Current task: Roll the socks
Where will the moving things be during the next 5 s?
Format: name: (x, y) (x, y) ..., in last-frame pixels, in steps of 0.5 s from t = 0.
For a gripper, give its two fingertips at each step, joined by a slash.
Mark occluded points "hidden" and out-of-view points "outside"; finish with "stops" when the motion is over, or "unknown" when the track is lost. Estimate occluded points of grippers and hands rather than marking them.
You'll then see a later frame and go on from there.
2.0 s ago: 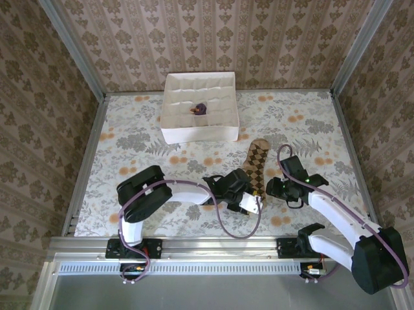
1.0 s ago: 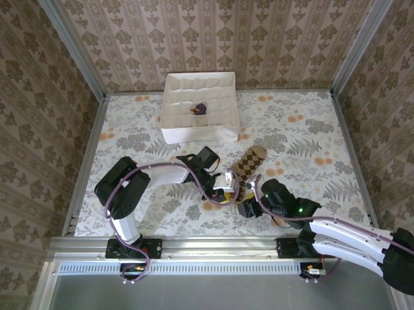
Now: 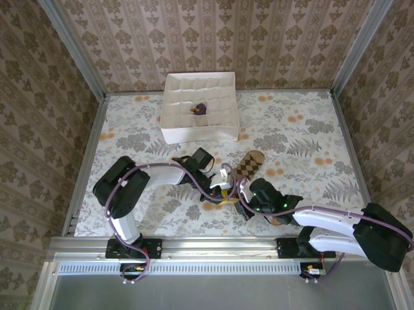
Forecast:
robot's left gripper: (226, 200)/(226, 201) (218, 185)/(218, 194) (224, 196)/(223, 204) (228, 182)/(229, 194) (225, 181)/(227, 193) (232, 190)/(232, 192) (233, 191)/(233, 191) (232, 192)/(232, 192) (226, 188)/(227, 193) (223, 190)/(222, 198) (225, 196)/(225, 197)
robot's right gripper: (235, 204)/(235, 204) (246, 201)/(247, 201) (241, 199)/(242, 199) (239, 199)/(240, 199) (237, 201)/(238, 201) (237, 202)/(237, 201) (241, 195)/(248, 193) (239, 199)/(241, 199) (236, 199)/(238, 199) stops

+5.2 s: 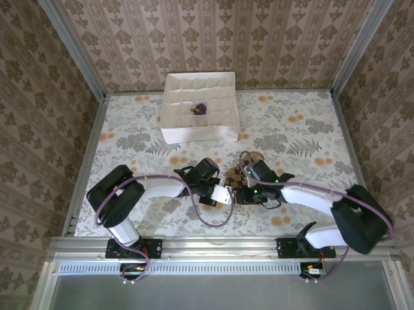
robot's left gripper: (224, 198)/(224, 198) (225, 206)/(225, 206) (226, 205)/(226, 205) (222, 200)/(223, 203) (217, 191)/(218, 200) (218, 185)/(219, 196) (224, 184)/(224, 191) (230, 183)/(231, 186) (231, 184)/(232, 187) (230, 188)/(230, 190) (227, 190)/(228, 192)
robot's right gripper: (237, 200)/(241, 200) (233, 204)/(240, 201) (230, 208)/(237, 204) (233, 202)/(233, 202) (232, 198)/(232, 198) (231, 199)/(231, 199) (231, 199)/(231, 199) (241, 193)/(247, 192) (236, 203)/(243, 197) (232, 199)/(239, 192) (229, 202)/(234, 196)

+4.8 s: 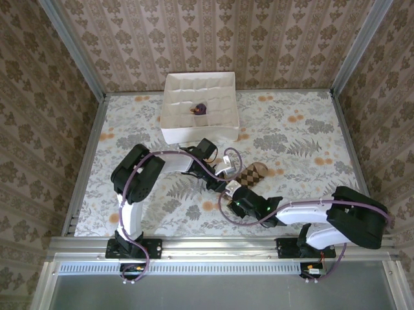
brown argyle socks: (245, 180) (239, 181) (233, 182) (228, 183) (228, 183) (228, 183) (228, 183) (227, 182) (226, 182) (223, 181) (219, 180)
robot's left gripper: (229, 189)/(229, 191) (223, 190)/(224, 193) (211, 179)/(214, 184) (209, 178)/(210, 188) (217, 183)/(216, 194) (218, 194)/(218, 194) (218, 202)/(218, 202) (219, 200)/(219, 200) (220, 196)/(220, 196) (220, 196)/(220, 196) (214, 190)/(215, 196)
robot's right gripper: (230, 203)/(238, 195) (228, 200)/(228, 200) (222, 198)/(223, 197) (222, 197)/(223, 197) (221, 197)/(222, 197) (222, 198)/(225, 198) (239, 190)/(246, 190) (229, 179)/(233, 179) (232, 196)/(238, 193) (226, 197)/(232, 194) (223, 193)/(226, 192)

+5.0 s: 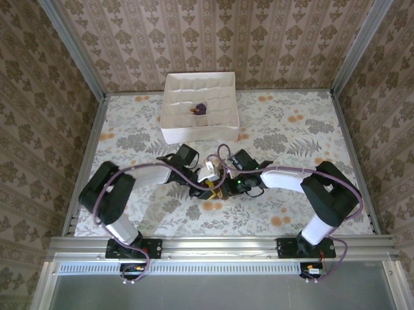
brown argyle socks: (219, 180) (223, 180) (224, 180) (226, 178) (236, 182) (232, 186) (228, 187) (227, 187) (232, 188) (232, 191) (229, 196)
robot's left gripper: (214, 190)/(214, 195) (212, 190)/(211, 202) (214, 190)/(212, 199) (217, 192)/(217, 193) (221, 194)/(221, 195) (220, 199)/(220, 199) (219, 198)/(219, 198) (217, 194)/(217, 202) (220, 196)/(220, 197) (221, 200)/(221, 201) (222, 206)/(222, 206)
robot's right gripper: (224, 193)/(226, 192) (224, 193)/(226, 193) (224, 193)/(226, 193) (226, 193)/(229, 193) (236, 195)/(244, 192) (228, 195)/(236, 189) (226, 202)/(230, 199) (228, 199)/(228, 199) (230, 199)/(230, 199) (241, 189)/(250, 188) (233, 181)/(234, 181)

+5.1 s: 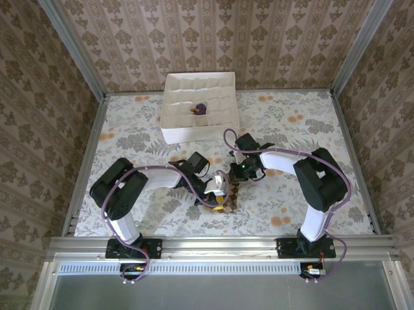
brown argyle socks: (228, 197) (229, 195) (230, 193) (230, 191) (227, 186) (226, 185) (227, 184) (227, 184) (228, 185) (231, 188) (230, 189)
robot's left gripper: (222, 206)/(222, 207) (226, 202)/(226, 202) (228, 200)/(227, 200) (228, 198)/(228, 199) (223, 191)/(223, 197) (211, 189)/(212, 199) (216, 194)/(214, 204) (222, 190)/(220, 200) (221, 193)/(221, 194) (222, 196)/(222, 198) (224, 196)/(224, 197)
robot's right gripper: (232, 180)/(232, 180) (230, 179)/(236, 178) (238, 190)/(246, 187) (232, 200)/(239, 197) (230, 194)/(233, 194) (230, 194)/(232, 193) (228, 193)/(229, 193) (228, 193)/(229, 193) (226, 193)/(232, 192) (241, 197)/(249, 194) (234, 198)/(243, 194)

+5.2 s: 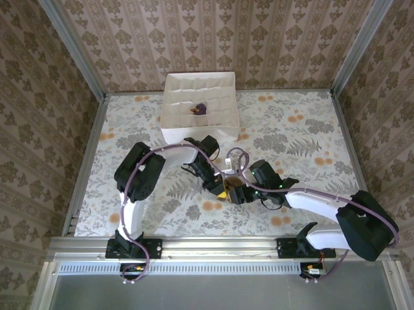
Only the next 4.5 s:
brown argyle socks: (230, 189) (228, 190) (226, 190) (226, 189) (226, 189) (226, 189) (226, 189) (228, 191) (225, 195) (224, 198)
robot's left gripper: (224, 195)/(225, 196) (222, 193)/(222, 194) (217, 187)/(218, 193) (212, 187)/(211, 198) (221, 189)/(218, 201) (221, 188)/(218, 200) (222, 192)/(222, 192) (222, 194)/(222, 195) (222, 202)/(221, 203) (221, 202)/(221, 203)
robot's right gripper: (230, 196)/(238, 193) (229, 192)/(231, 191) (231, 191)/(232, 191) (231, 191)/(232, 191) (231, 191)/(232, 191) (231, 191)/(231, 191) (231, 190)/(236, 189) (240, 192)/(241, 192) (229, 193)/(229, 193) (229, 194)/(229, 194)

